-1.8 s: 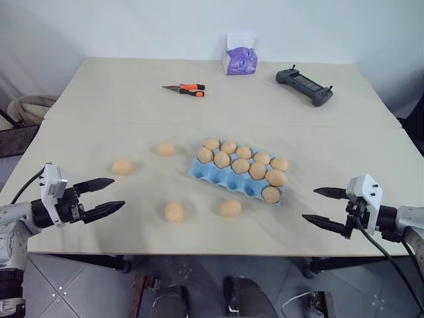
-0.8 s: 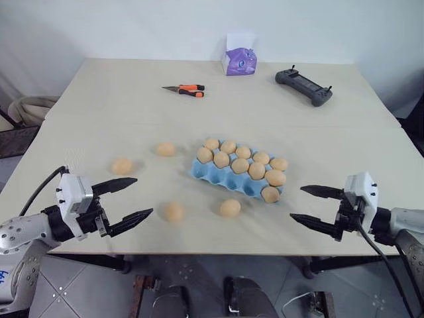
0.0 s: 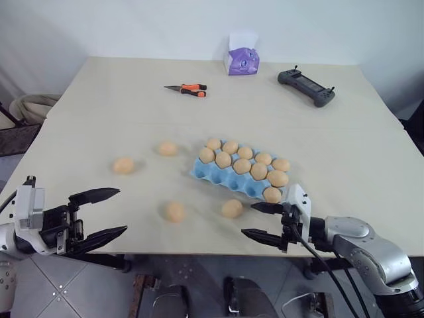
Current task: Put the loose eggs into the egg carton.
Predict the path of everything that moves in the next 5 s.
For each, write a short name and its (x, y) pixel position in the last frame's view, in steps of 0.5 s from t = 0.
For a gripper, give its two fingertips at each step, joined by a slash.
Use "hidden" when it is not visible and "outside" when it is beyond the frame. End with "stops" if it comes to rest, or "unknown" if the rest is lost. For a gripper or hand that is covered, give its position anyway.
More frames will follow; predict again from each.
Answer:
brown egg: (232, 209) (228, 209) (227, 208) (228, 203) (234, 191) (258, 172) (258, 176) (255, 182) stops
left gripper: (121, 191)/(128, 227) (133, 183)/(138, 219) (136, 183)/(141, 218) (136, 184)/(141, 219) (136, 182)/(142, 217) (136, 177)/(142, 212) (137, 177)/(144, 211) (133, 176)/(142, 208) (121, 185)/(136, 214) (123, 198)/(144, 224) (149, 199)/(170, 222)
right gripper: (250, 206)/(241, 231) (242, 199)/(231, 222) (232, 196)/(223, 216) (232, 193)/(225, 209) (240, 183)/(234, 195) (264, 164)/(255, 176) (264, 161)/(253, 179) (266, 162)/(255, 188) (285, 173)/(280, 203) (301, 183)/(300, 214) (303, 182)/(300, 212)

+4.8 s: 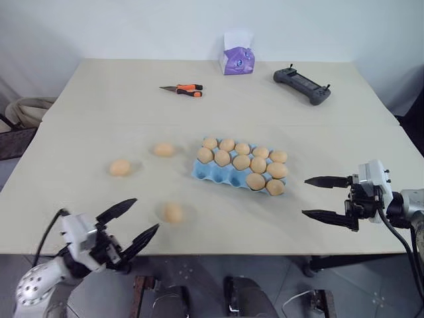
brown egg: (173, 213) (173, 213) (173, 211) (195, 195) (232, 168) (239, 169) (240, 175) stops
left gripper: (137, 199)/(159, 225) (163, 198)/(182, 219) (171, 201)/(185, 215) (195, 185)/(207, 199) (231, 159)/(244, 174) (239, 159)/(250, 175) (235, 156)/(249, 182) (165, 178)/(181, 202) (95, 167)/(121, 179) (94, 158)/(121, 167) (117, 158)/(138, 167)
right gripper: (304, 182)/(301, 211) (302, 184)/(297, 212) (303, 182)/(297, 211) (302, 182)/(295, 211) (301, 184)/(293, 211) (308, 186)/(297, 213) (307, 183)/(296, 211) (303, 183)/(294, 211) (303, 179)/(295, 207) (299, 179)/(291, 207) (300, 180)/(291, 207)

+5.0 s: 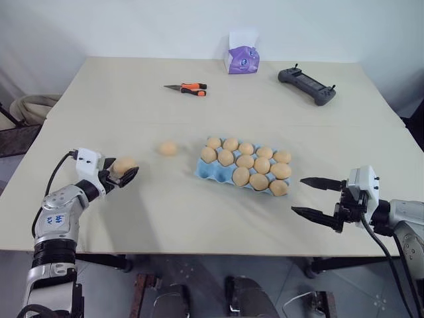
brown egg: (124, 166) (128, 168) (172, 152) (213, 160) (221, 170) stops
left gripper: (117, 158)/(138, 167) (127, 160)/(142, 166) (173, 144)/(187, 156) (215, 152)/(227, 168) (230, 151)/(238, 175) (187, 155)/(201, 175) (134, 160)/(155, 174) (104, 161)/(128, 171) (133, 149)/(154, 159) (162, 138)/(180, 147) (166, 141)/(180, 148)
right gripper: (300, 180)/(291, 207) (300, 182)/(291, 208) (301, 181)/(291, 207) (305, 185)/(293, 212) (308, 185)/(295, 211) (306, 184)/(294, 210) (303, 182)/(292, 209) (301, 179)/(291, 207) (299, 181)/(289, 208) stops

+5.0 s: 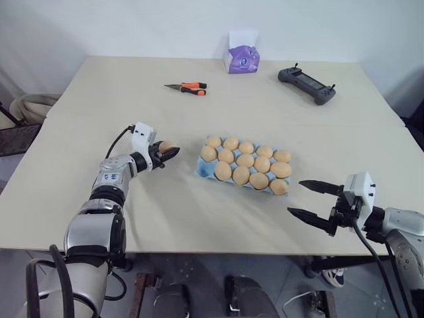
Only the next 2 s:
brown egg: (168, 148) (195, 157) (200, 162) (202, 166) (203, 168)
left gripper: (166, 141)/(180, 148) (198, 149)/(207, 162) (185, 150)/(193, 168) (165, 150)/(173, 171) (150, 156)/(157, 180)
right gripper: (298, 182)/(287, 208) (298, 181)/(287, 207) (302, 182)/(290, 207) (306, 182)/(293, 207) (311, 182)/(298, 207)

